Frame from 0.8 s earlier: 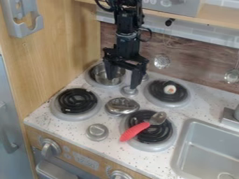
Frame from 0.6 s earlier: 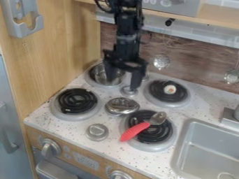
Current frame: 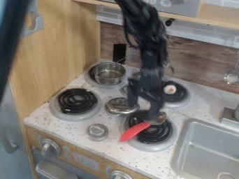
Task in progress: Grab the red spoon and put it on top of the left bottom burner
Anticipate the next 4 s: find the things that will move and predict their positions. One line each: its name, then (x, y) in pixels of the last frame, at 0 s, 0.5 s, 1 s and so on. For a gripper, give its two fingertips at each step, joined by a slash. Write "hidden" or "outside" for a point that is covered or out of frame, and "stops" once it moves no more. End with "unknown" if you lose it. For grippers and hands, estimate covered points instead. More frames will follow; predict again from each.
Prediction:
red-handled spoon: (143, 126) (143, 127) (143, 131) (143, 134) (129, 112) (98, 98) (82, 97) (71, 97) (75, 98)
black robot gripper: (131, 107)/(152, 120) (139, 122)/(156, 134) (142, 127)/(154, 136) (143, 130)/(152, 138) (131, 106)/(138, 112) (99, 93)/(105, 97) (82, 92)/(89, 96) (71, 93)/(78, 96) (74, 95)/(82, 99)

